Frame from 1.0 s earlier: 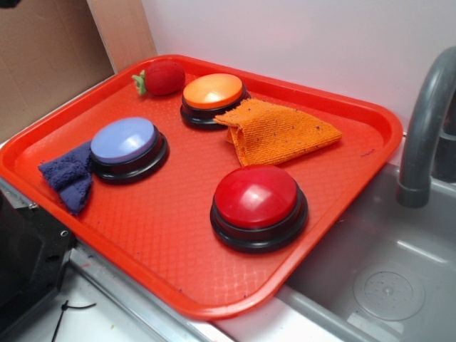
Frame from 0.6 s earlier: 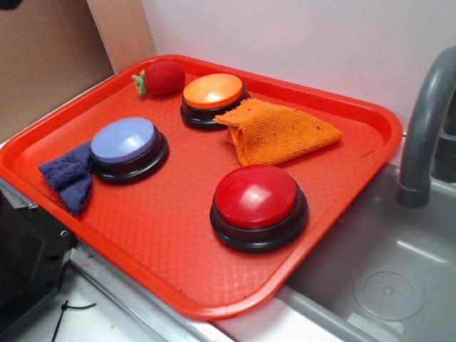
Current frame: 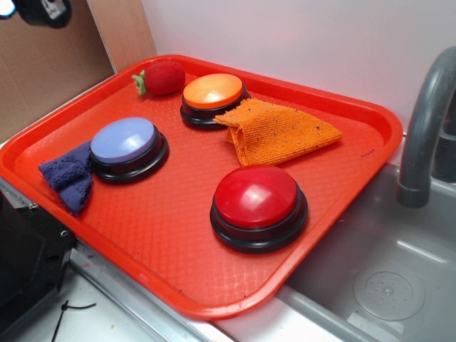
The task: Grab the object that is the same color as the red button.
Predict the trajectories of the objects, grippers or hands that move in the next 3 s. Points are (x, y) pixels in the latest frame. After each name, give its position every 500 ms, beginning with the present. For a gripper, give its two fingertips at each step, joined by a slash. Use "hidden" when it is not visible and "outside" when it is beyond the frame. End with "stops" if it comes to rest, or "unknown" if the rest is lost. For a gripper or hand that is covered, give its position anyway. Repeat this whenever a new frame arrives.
red plush strawberry: (161, 78) (161, 78) (161, 78) (164, 77) (165, 76) (162, 74) (145, 58)
robot's right gripper: (9, 12)/(55, 18) (58, 28)/(99, 36) (108, 32)/(134, 50) (145, 49)/(164, 70) (163, 68)/(177, 88) (163, 76)/(172, 88) (153, 64)/(168, 70)

